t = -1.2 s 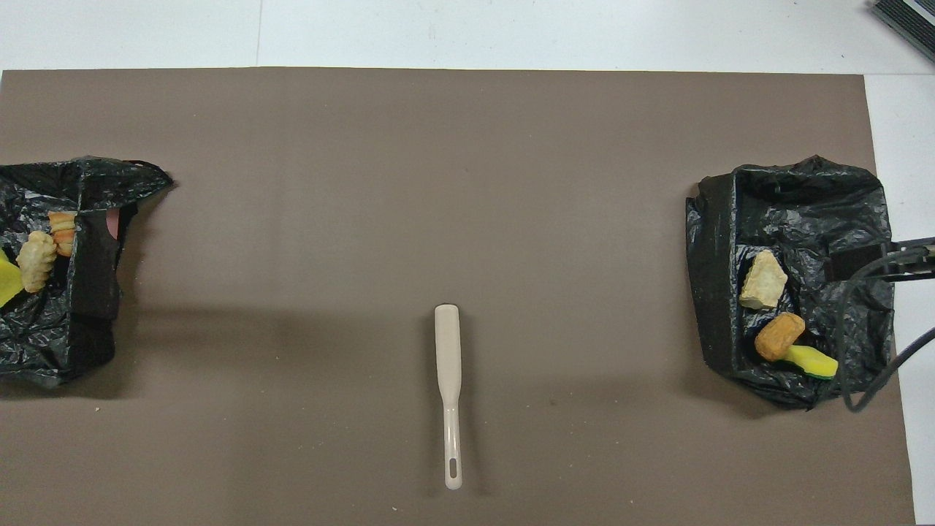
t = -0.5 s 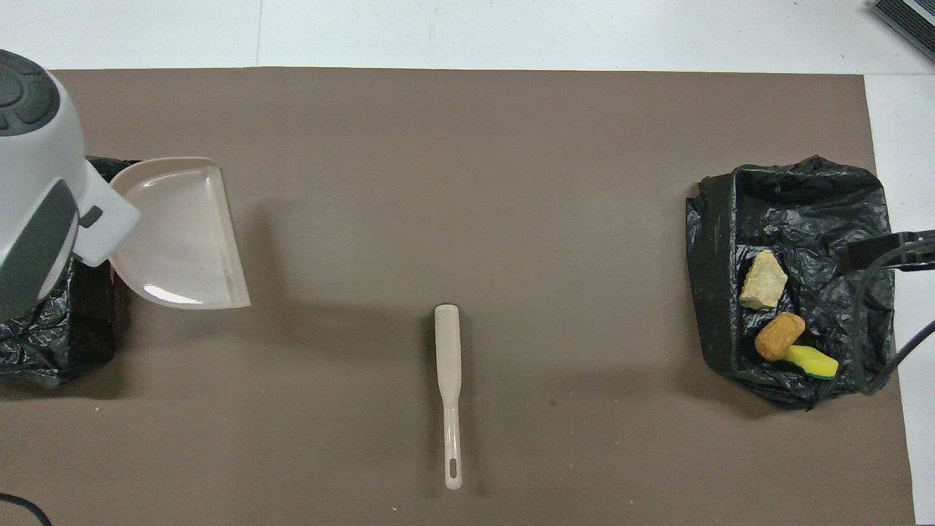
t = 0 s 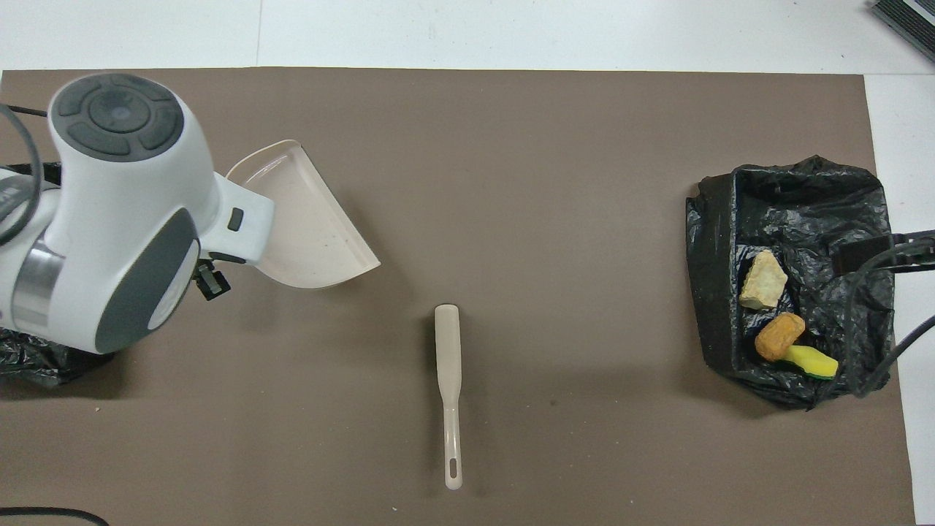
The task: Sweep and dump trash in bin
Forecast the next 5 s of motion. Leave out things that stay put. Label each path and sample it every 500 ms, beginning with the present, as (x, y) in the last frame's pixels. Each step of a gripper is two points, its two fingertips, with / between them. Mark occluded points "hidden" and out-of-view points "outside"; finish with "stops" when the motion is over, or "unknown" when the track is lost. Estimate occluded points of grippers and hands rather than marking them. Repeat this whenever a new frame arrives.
beige dustpan: (282, 237) (383, 235) (431, 204) (449, 204) (459, 212) stops
robot's left gripper: (207, 274)/(194, 254) (356, 284)/(338, 273) (422, 253)/(403, 248) (456, 260)/(438, 258) (456, 244)/(404, 243) (353, 195)/(294, 196) (240, 185)/(176, 181) (130, 210)/(58, 207) (86, 256)/(5, 251) (95, 272)/(16, 267) (96, 271)/(16, 267)
robot's right gripper: (922, 258)/(839, 262) outside/(878, 270) outside/(877, 274) outside/(877, 274) outside/(876, 274) outside/(870, 274) stops

